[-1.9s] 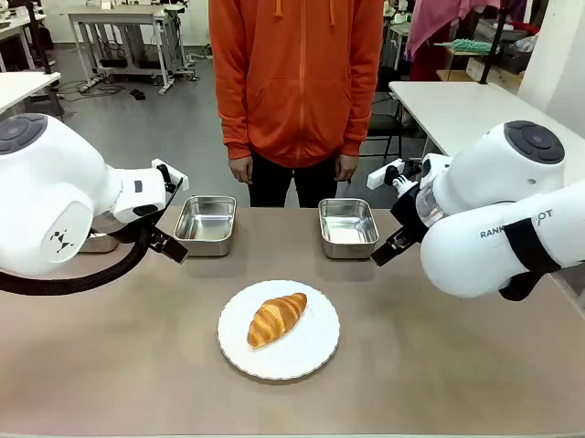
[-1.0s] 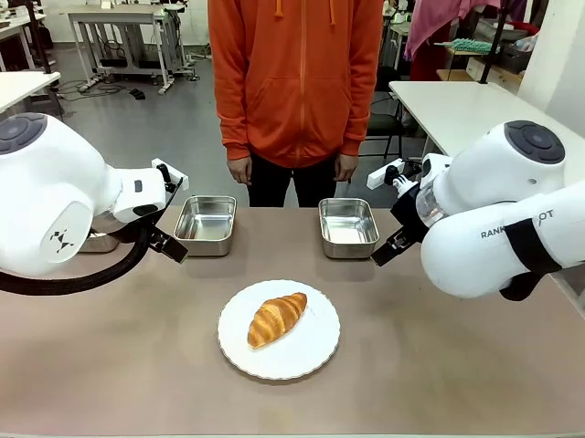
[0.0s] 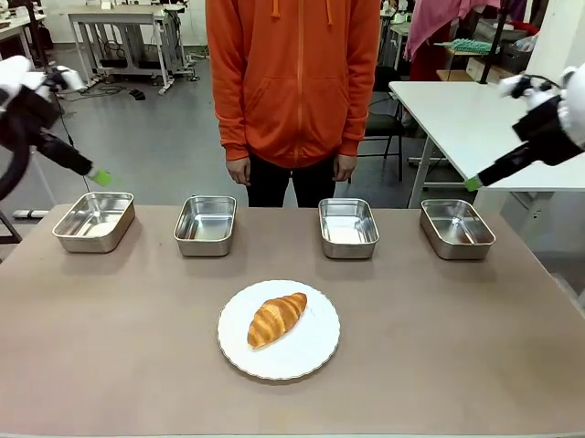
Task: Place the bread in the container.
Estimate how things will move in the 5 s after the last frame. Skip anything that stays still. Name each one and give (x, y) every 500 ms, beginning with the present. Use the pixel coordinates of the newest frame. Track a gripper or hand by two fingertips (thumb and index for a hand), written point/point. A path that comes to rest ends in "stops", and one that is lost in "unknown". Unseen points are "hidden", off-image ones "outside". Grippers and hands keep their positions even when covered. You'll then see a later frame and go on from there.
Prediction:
robot's left gripper: (107, 183)/(92, 170) (62, 192)/(55, 178) (73, 191)/(65, 175) (14, 150)/(5, 142) (6, 139)/outside (15, 133)/(2, 132) stops
robot's right gripper: (495, 173)/(470, 186) (492, 181)/(482, 195) (503, 179)/(491, 192) (551, 154)/(541, 162) (562, 150)/(554, 157) (556, 141)/(545, 147) stops

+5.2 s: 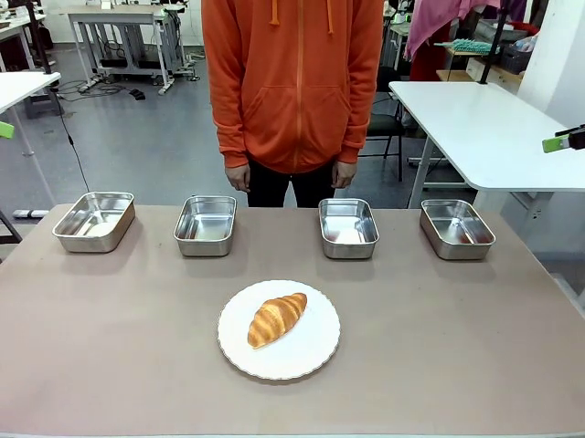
hand on the left: (247, 185)/(248, 192) (249, 184)/(250, 189) (265, 180)/(265, 186) (277, 179)/(277, 185) (285, 180)/(284, 187) (268, 179)/(268, 184) (244, 180)/(245, 186) (247, 180)/(248, 186) stops
hand on the right: (335, 182)/(333, 187) (375, 188)/(388, 198) (418, 194)/(439, 198) (425, 197)/(447, 199) (426, 197)/(448, 199) (427, 195)/(448, 200) (426, 191)/(448, 199) stops
robot's right gripper: (555, 140)/(543, 146) (555, 140)/(543, 146) (555, 140)/(543, 146) (555, 140)/(543, 146) (555, 140)/(543, 146) (543, 124)/(526, 130) (446, 121)/(415, 127) (380, 176)/(337, 179) (348, 216)/(301, 217) (353, 212)/(306, 212) (337, 283)/(287, 268)

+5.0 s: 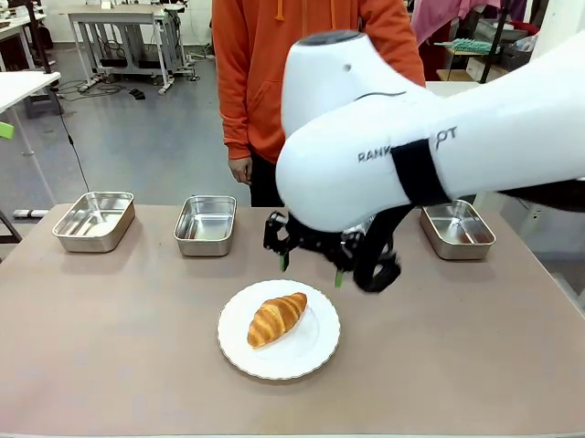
croissant: (277, 319) (277, 319) (277, 319) (277, 319) (277, 320) (276, 320) (276, 313) (285, 281) (343, 210) (419, 199) (441, 199)
robot's right gripper: (337, 283)/(287, 268) (290, 319)/(251, 290) (289, 326)/(250, 298) (293, 331)/(258, 303) (289, 340)/(258, 314) (281, 337)/(263, 324) (284, 337)/(263, 322) (289, 300)/(267, 285) (358, 221)/(330, 212) (428, 211)/(405, 208) (426, 212)/(403, 209)

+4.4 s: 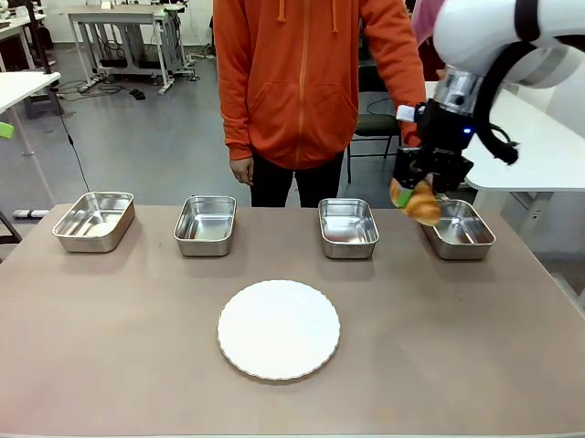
croissant: (415, 199) (437, 199) (459, 199) (462, 208) (460, 219) (458, 230) stops
hand on the right: (423, 188)/(448, 200) (422, 187)/(447, 200) (420, 186)/(447, 200) (420, 186)/(447, 200) (420, 186)/(446, 200) (420, 186)/(446, 200) (398, 182)/(417, 193) (370, 177)/(380, 185) (343, 172)/(344, 177) (342, 175)/(342, 182) (339, 173)/(338, 180)
robot's right gripper: (422, 210)/(398, 207) (427, 212)/(404, 209) (458, 211)/(436, 208) (481, 212)/(463, 213) (472, 224)/(449, 225) (477, 220)/(450, 220) (477, 221)/(449, 221) (476, 221)/(449, 221) (478, 197)/(445, 195) (478, 211)/(439, 211) (474, 252)/(434, 257)

